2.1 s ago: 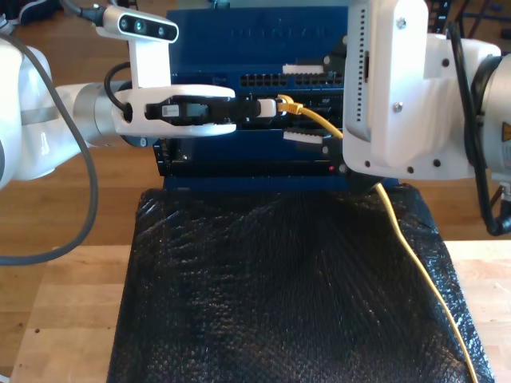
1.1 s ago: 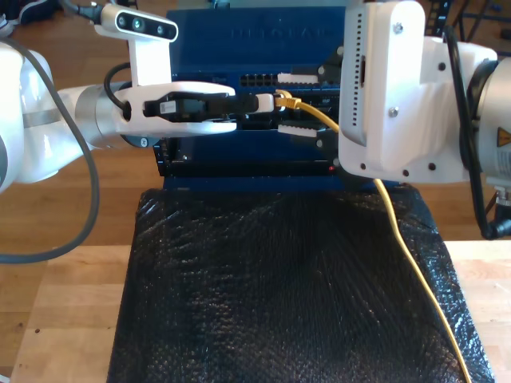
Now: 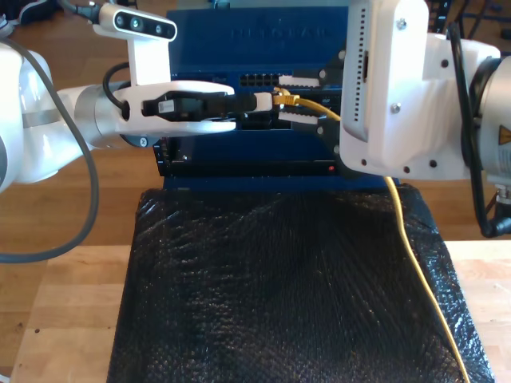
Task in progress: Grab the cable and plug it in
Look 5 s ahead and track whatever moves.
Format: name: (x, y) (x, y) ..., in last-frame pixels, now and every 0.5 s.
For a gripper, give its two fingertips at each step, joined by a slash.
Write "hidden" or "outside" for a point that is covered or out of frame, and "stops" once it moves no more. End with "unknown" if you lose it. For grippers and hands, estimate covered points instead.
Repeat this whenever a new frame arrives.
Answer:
yellow ethernet cable: (400, 222) (402, 221) (404, 220) (408, 221) (417, 225) (427, 230) (449, 230) (454, 230) (452, 232) (450, 234) (451, 238)
robot's left gripper: (270, 109)/(264, 108) (270, 109)/(264, 109) (267, 101)/(253, 99) (256, 87)/(219, 80) (229, 113)/(214, 109) (173, 135)/(173, 148) (133, 151)/(130, 180) (86, 203)/(64, 247) (10, 311)/outside outside outside
robot's right gripper: (293, 111)/(294, 86) (293, 110)/(293, 88) (292, 105)/(292, 93) (291, 105)/(291, 93) (281, 101)/(282, 90) (311, 124)/(312, 116) (350, 143)/(351, 136) (358, 156)/(359, 149) (356, 163)/(356, 157) (357, 167)/(357, 161) (358, 173)/(358, 167)

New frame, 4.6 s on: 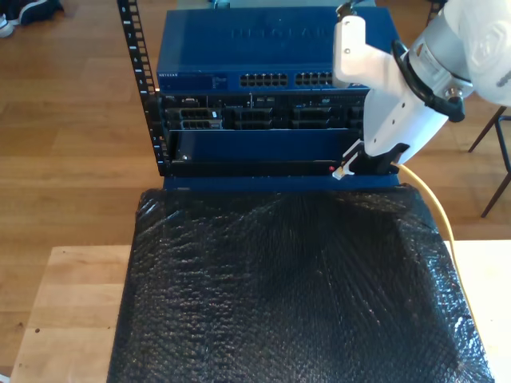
yellow ethernet cable: (450, 235) (451, 239) (453, 243) (455, 245) (462, 243) (468, 248) (469, 246) (453, 243) (447, 239) (455, 244) (456, 241)
robot's right gripper: (357, 167)/(357, 161) (358, 176)/(358, 170) (359, 181)/(359, 175) (363, 185)/(363, 179) (376, 187)/(376, 182) (379, 180)/(380, 174) (391, 175)/(391, 169) (373, 168)/(374, 162) (371, 154)/(372, 148) (372, 167)/(373, 160) (376, 164)/(377, 158)

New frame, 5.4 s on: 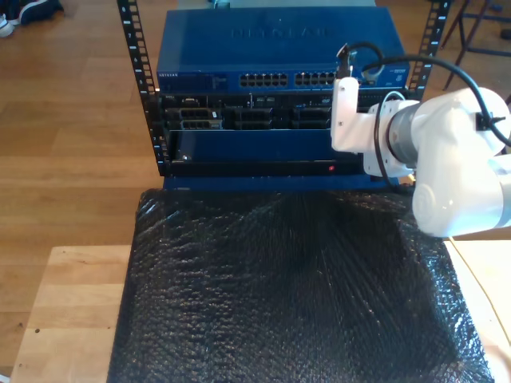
yellow ethernet cable: (452, 239) (450, 238) (441, 238) (449, 246) (451, 247) (446, 243) (434, 229) (436, 228) (439, 225) (437, 223) (434, 222)
robot's right gripper: (370, 149)/(370, 143) (368, 137)/(368, 131) (352, 129)/(352, 123) (351, 147)/(352, 141) (353, 136)/(354, 130) (351, 133)/(352, 127) (347, 100)/(348, 95) (361, 104)/(363, 99) (363, 105)/(365, 100) (364, 105)/(365, 100) (355, 100)/(357, 95)

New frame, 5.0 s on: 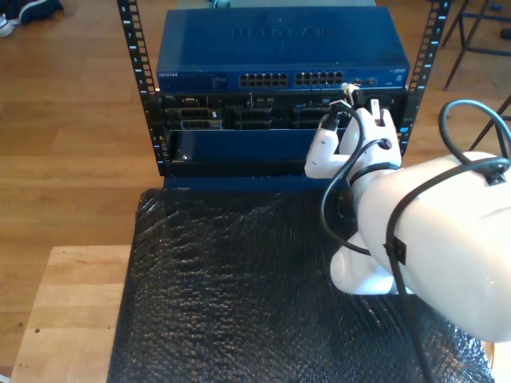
yellow ethernet cable: (434, 222) (433, 220) (433, 218) (432, 217) (431, 215) stops
robot's right gripper: (355, 100)/(357, 95) (358, 98)/(359, 94) (354, 94)/(355, 90) (351, 92)/(352, 87) (351, 91)/(352, 87) (350, 93)/(352, 89) (350, 93)/(351, 88) (348, 89)/(349, 85) stops

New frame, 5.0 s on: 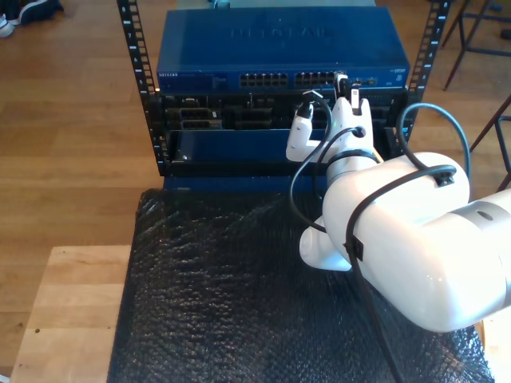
robot's right gripper: (346, 88)/(347, 84) (346, 88)/(347, 83) (345, 87)/(347, 83) (344, 86)/(345, 82) (349, 85)/(351, 80) (351, 85)/(353, 81) (348, 85)/(350, 81) (348, 89)/(352, 76) (336, 106)/(340, 86) (338, 109)/(343, 87) (339, 105)/(344, 83)

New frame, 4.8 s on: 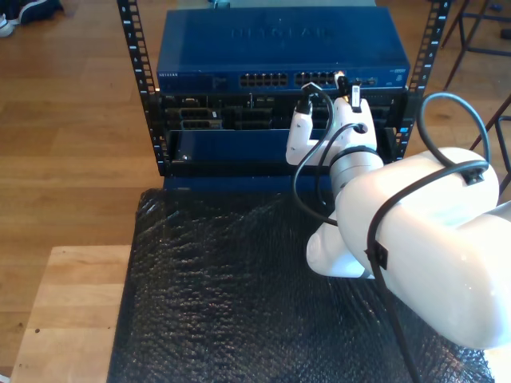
robot's right gripper: (339, 105)/(344, 84) (342, 102)/(347, 83) (348, 96)/(351, 84) (351, 91)/(352, 88) (348, 91)/(349, 88) (349, 88)/(350, 84) (345, 111)/(349, 92) (348, 126)/(353, 101) (355, 128)/(361, 95) (399, 130)/(405, 88) (476, 153)/(474, 107)

